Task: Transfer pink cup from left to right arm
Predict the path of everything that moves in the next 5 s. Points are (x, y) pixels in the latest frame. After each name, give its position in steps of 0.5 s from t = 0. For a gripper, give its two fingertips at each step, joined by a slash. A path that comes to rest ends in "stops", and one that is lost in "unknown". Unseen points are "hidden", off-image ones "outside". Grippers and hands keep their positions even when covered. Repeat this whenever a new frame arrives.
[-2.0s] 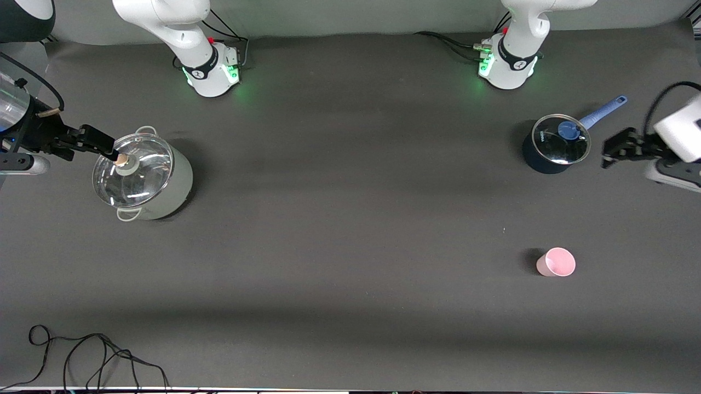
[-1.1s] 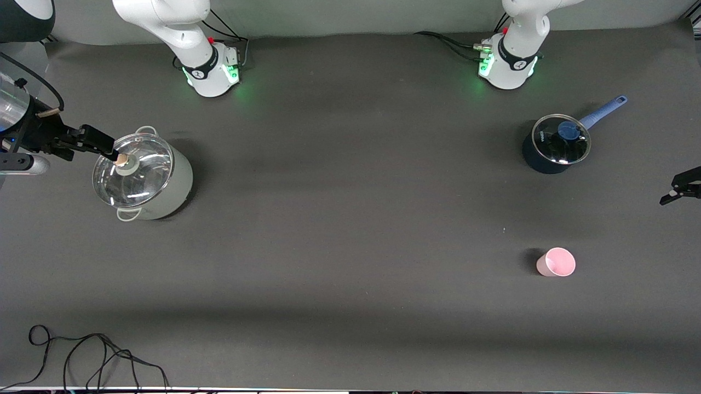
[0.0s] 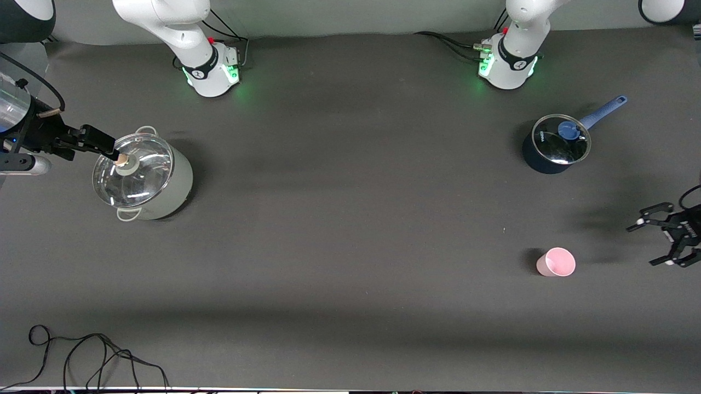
pink cup: (556, 263) (556, 263) (556, 263) (556, 263) (556, 263) (556, 263) (556, 264) (549, 268) (492, 258) (413, 213) (350, 165)
robot's left gripper: (630, 233)/(651, 264) (603, 243)/(625, 271) (588, 249)/(610, 276) (570, 252)/(591, 280) (553, 253)/(571, 280) (541, 254)/(558, 281) (537, 261)/(549, 280) (530, 268)/(544, 287) (470, 260)/(486, 280) (387, 207)/(402, 229) (332, 163)/(345, 186)
robot's right gripper: (75, 157)/(116, 157) (75, 156)/(116, 156) (75, 156)/(116, 156) (76, 155)/(117, 156) (76, 155)/(116, 156) (76, 155)/(116, 156) (76, 155)/(116, 156) (76, 155)/(116, 156) (70, 154)/(111, 156) (57, 154)/(97, 157) (94, 149)/(122, 166)

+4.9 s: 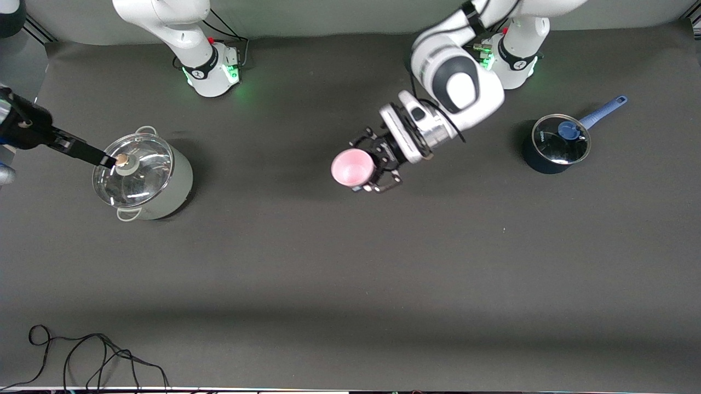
pink cup: (354, 167) (332, 152) (329, 151) (330, 152) (330, 152) (326, 154) (291, 158) (217, 163) (143, 167) (159, 201) (186, 211)
robot's left gripper: (340, 169)/(353, 192) (315, 148)/(327, 172) (316, 152)/(329, 175) (317, 153)/(330, 176) (318, 154)/(331, 178) (317, 152)/(332, 178) (320, 149)/(339, 183) (343, 167)/(370, 196) (374, 199)/(404, 224) (394, 219)/(426, 245) (406, 233)/(437, 261)
robot's right gripper: (84, 150)/(113, 164) (185, 135)/(207, 164) (284, 109)/(306, 141) (312, 121)/(335, 152) (319, 132)/(329, 146) (322, 140)/(323, 141) (294, 150)/(295, 151) (211, 158)/(212, 158) (124, 165)/(126, 165) (141, 200)/(142, 200) (174, 212)/(175, 212)

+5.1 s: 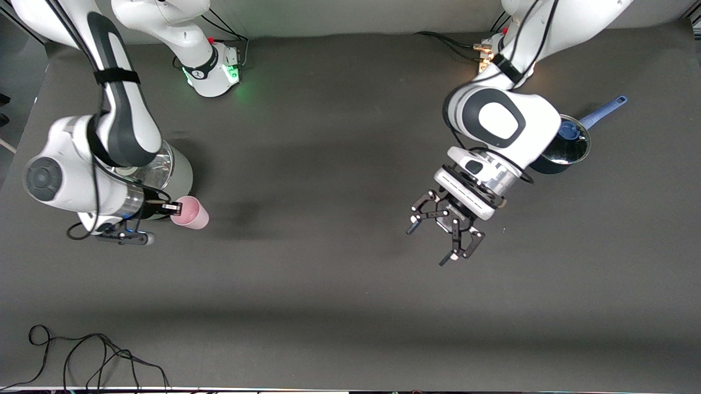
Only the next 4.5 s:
pink cup: (189, 212) (197, 220) (204, 227) stops
robot's left gripper: (409, 236)/(440, 265) (418, 247)/(446, 279) (425, 247)/(450, 282) (453, 225)/(478, 257) (504, 201)/(533, 228) (532, 182)/(571, 193) (577, 167)/(619, 173) (591, 158)/(635, 160) (594, 162)/(640, 163) (586, 158)/(633, 159)
robot's right gripper: (177, 212)/(178, 212) (192, 223)/(193, 224) (184, 225)/(193, 226) (116, 189)/(148, 192) (60, 151)/(99, 154) (66, 156)/(105, 159) (60, 155)/(99, 159) (61, 161)/(101, 161) (57, 160)/(98, 160) (64, 162)/(104, 162)

